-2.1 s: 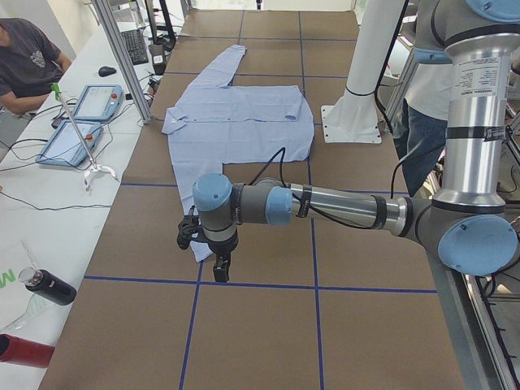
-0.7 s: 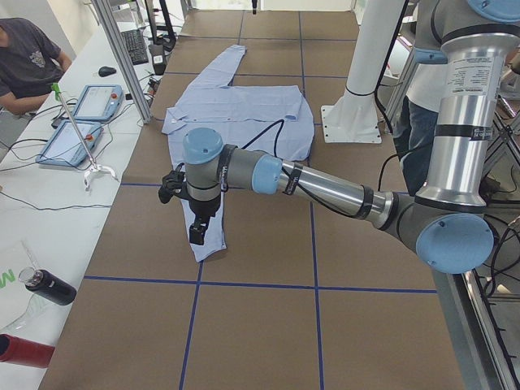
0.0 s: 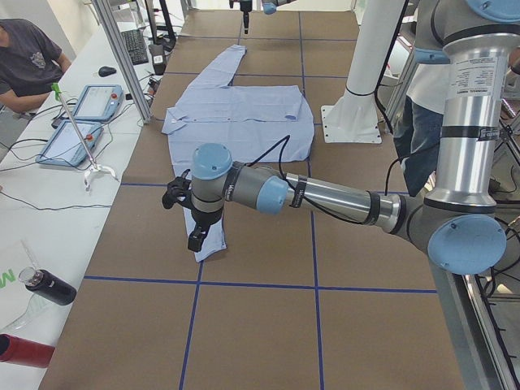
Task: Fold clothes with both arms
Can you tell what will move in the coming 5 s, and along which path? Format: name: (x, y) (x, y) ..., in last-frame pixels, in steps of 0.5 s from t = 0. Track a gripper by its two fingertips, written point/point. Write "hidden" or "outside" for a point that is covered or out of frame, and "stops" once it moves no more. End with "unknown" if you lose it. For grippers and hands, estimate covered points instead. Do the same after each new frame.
robot's left gripper: (198, 248)/(211, 223) (197, 246)/(211, 221) (196, 245)/(210, 221) (195, 243)/(209, 219) (194, 239)/(208, 215) (193, 232)/(207, 208) stops
robot's right gripper: (247, 35)/(247, 30) (242, 44)/(243, 38) (244, 47)/(245, 42) (245, 50)/(245, 46) (246, 50)/(246, 47) (245, 50)/(246, 48) (246, 50)/(246, 48) (246, 50)/(246, 48) (244, 48)/(244, 47) (236, 41)/(236, 41) (230, 38)/(229, 38)

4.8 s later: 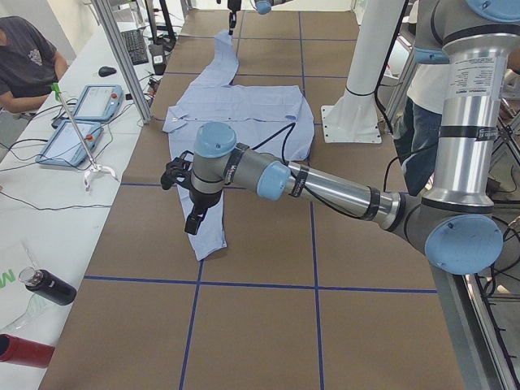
robot's left gripper: (193, 232)/(207, 208) (194, 235)/(207, 211) (194, 239)/(207, 215) (194, 241)/(207, 216) (194, 241)/(207, 216) (194, 243)/(206, 218) (190, 248)/(203, 223) (187, 249)/(199, 224) (192, 240)/(199, 215) (200, 242)/(204, 219) (204, 254)/(207, 232)
robot's right gripper: (231, 36)/(231, 36) (225, 48)/(225, 48) (217, 59)/(217, 59) (213, 66)/(213, 66) (212, 79)/(212, 79) (215, 103)/(215, 103) (221, 122)/(218, 119) (226, 125)/(217, 115) (226, 103)/(220, 93) (222, 67)/(221, 58) (227, 50)/(225, 41)

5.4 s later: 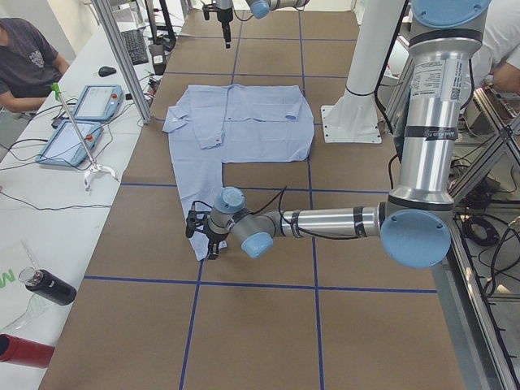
light blue shirt: (231, 138) (231, 138) (231, 138) (231, 138) (231, 138) (231, 137) (231, 136) (233, 132) (235, 129) (236, 126) (237, 124)
robot's left gripper: (209, 256)/(211, 239) (214, 254)/(216, 238) (215, 254)/(216, 241) (215, 253)/(216, 244) (215, 249)/(215, 247) (213, 241)/(213, 241) (203, 213)/(203, 213) (195, 161)/(195, 161) (212, 119)/(212, 119) (220, 97)/(220, 97) (223, 79)/(223, 79)
robot's right gripper: (229, 49)/(227, 40) (230, 49)/(228, 41) (230, 49)/(228, 41) (230, 49)/(228, 40) (230, 49)/(228, 40) (230, 49)/(228, 40) (232, 48)/(230, 39) (234, 46)/(232, 37) (236, 44)/(235, 35) stops

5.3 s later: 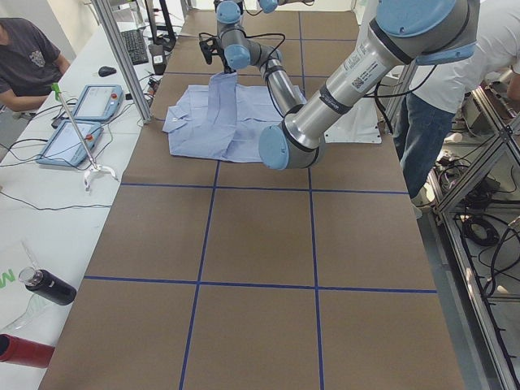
robot's left gripper: (227, 74)/(227, 73) (229, 80)/(229, 80) (241, 87)/(241, 87) (247, 90)/(246, 89) (248, 90)/(245, 77) (249, 102)/(246, 86) (256, 102)/(253, 85) (261, 105)/(260, 87) stops
robot's right gripper: (239, 43)/(237, 34) (239, 44)/(238, 35) (239, 44)/(238, 35) (239, 45)/(238, 36) (240, 46)/(238, 37) (247, 53)/(246, 45) (262, 67)/(262, 60) (278, 82)/(278, 74) (292, 90)/(292, 82) stops

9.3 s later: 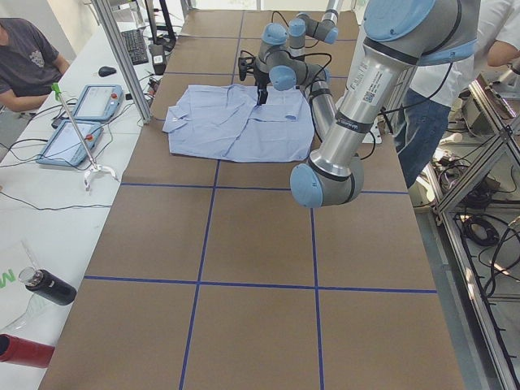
robot's left gripper: (259, 105)/(257, 88) (259, 105)/(257, 88) (259, 105)/(257, 87) (260, 105)/(258, 87) (260, 104)/(258, 87) (260, 106)/(258, 89) (265, 123)/(262, 106) (289, 142)/(284, 127) (301, 155)/(293, 141) (299, 160)/(293, 149) (301, 159)/(296, 151)
robot's right gripper: (298, 90)/(298, 81) (297, 90)/(297, 83) (297, 90)/(297, 84) (297, 90)/(297, 86) (297, 89)/(297, 88) (296, 87)/(296, 87) (293, 86)/(293, 85) (289, 82)/(289, 82) stops

